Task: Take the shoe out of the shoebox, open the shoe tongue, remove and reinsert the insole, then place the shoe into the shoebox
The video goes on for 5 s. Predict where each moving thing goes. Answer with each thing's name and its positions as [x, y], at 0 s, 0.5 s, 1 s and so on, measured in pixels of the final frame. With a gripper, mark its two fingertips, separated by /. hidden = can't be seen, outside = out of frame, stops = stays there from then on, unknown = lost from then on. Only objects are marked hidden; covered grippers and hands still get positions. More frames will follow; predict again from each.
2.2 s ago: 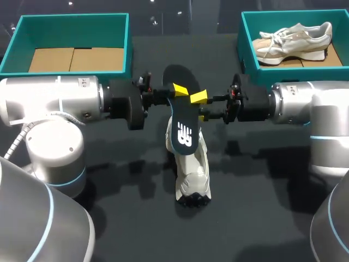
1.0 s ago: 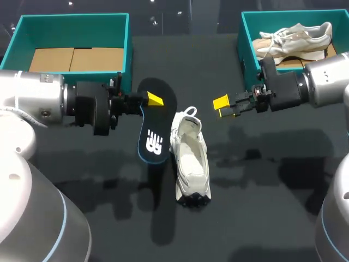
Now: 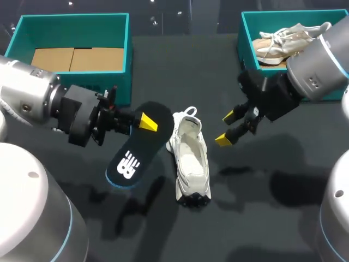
black insole with blue edge: [142, 144] [155, 169] [170, 185] [177, 182] [186, 179] [192, 174] [193, 170] [194, 168] [193, 165] [192, 163] [193, 162]
robot's left gripper: [155, 131]/[155, 133] [171, 156]/[171, 158] [185, 172]/[184, 175] [193, 178]/[192, 180] [198, 174]/[198, 176] [201, 169]/[201, 171] [200, 166]/[200, 169] stops
robot's right gripper: [217, 144]/[224, 125] [234, 167]/[232, 139] [234, 176]/[228, 148] [226, 179]/[221, 153] [222, 182]/[218, 156] [218, 185]/[215, 160] [218, 186]/[216, 161] [216, 185]/[214, 159] [214, 186]/[212, 160] stops

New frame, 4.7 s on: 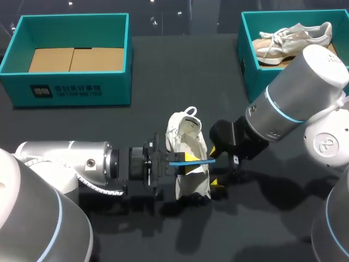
black insole with blue edge: [193, 163] [193, 161] [193, 160] [192, 161] [192, 161] [193, 162] [192, 160] [191, 157] [191, 155] stops
robot's left gripper: [200, 164]/[200, 166] [201, 163]/[201, 165] [198, 159]/[198, 161] [197, 162]/[197, 163] [195, 161]/[195, 163] [198, 156]/[199, 162] [202, 155]/[203, 164] [200, 161]/[200, 162] [199, 157]/[199, 159] [203, 152]/[203, 162] [200, 162]/[200, 164]

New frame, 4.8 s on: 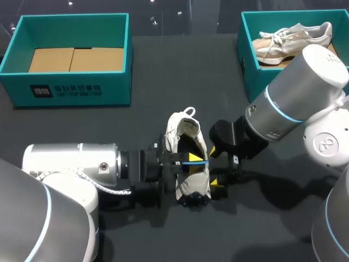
robot's left gripper: [201, 163]/[201, 165] [202, 158]/[202, 160] [202, 156]/[202, 165] [197, 165]/[196, 166] [202, 161]/[202, 163] [198, 161]/[198, 168] [198, 164]/[198, 165] [197, 156]/[195, 169] [187, 154]/[182, 170] [175, 148]/[168, 162] [155, 139]/[149, 145]
robot's right gripper: [213, 186]/[212, 160] [213, 186]/[212, 160] [213, 186]/[212, 160] [213, 186]/[212, 160] [213, 186]/[212, 160] [213, 186]/[212, 160] [213, 186]/[212, 160] [217, 185]/[216, 160] [241, 179]/[239, 153] [257, 176]/[255, 150] [257, 176]/[255, 150]

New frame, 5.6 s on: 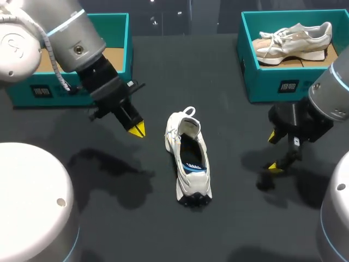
robot's left gripper: [142, 136]/[142, 136] [159, 140]/[159, 140] [183, 153]/[183, 153] [191, 163]/[191, 163] [192, 173]/[192, 173] [189, 171]/[189, 171] [190, 183]/[190, 183] [193, 181]/[193, 181] [190, 190]/[190, 190] [196, 178]/[196, 178] [186, 185]/[186, 185]
robot's right gripper: [272, 171]/[271, 146] [286, 171]/[285, 146] stops

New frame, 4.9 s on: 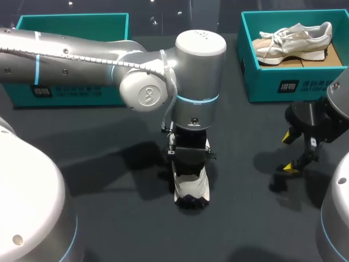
robot's left gripper: [184, 184]/[184, 184] [197, 181]/[197, 181] [193, 184]/[193, 184] [199, 170]/[199, 170] [192, 154]/[192, 154] [196, 155]/[189, 155] [204, 152]/[179, 154] [208, 143]/[178, 146] [206, 130]/[177, 133] [196, 113]/[181, 115] [199, 122]/[188, 123]

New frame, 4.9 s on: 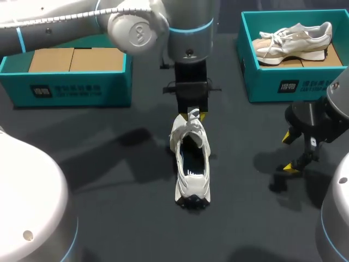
robot's left gripper: [199, 119]/[188, 119] [196, 145]/[188, 145] [197, 146]/[190, 147] [203, 158]/[195, 159] [199, 147]/[170, 158] [201, 148]/[172, 164] [195, 147]/[178, 172] [193, 160]/[191, 189] [197, 170]/[196, 198] [194, 181]/[195, 207] [193, 186]/[194, 208]

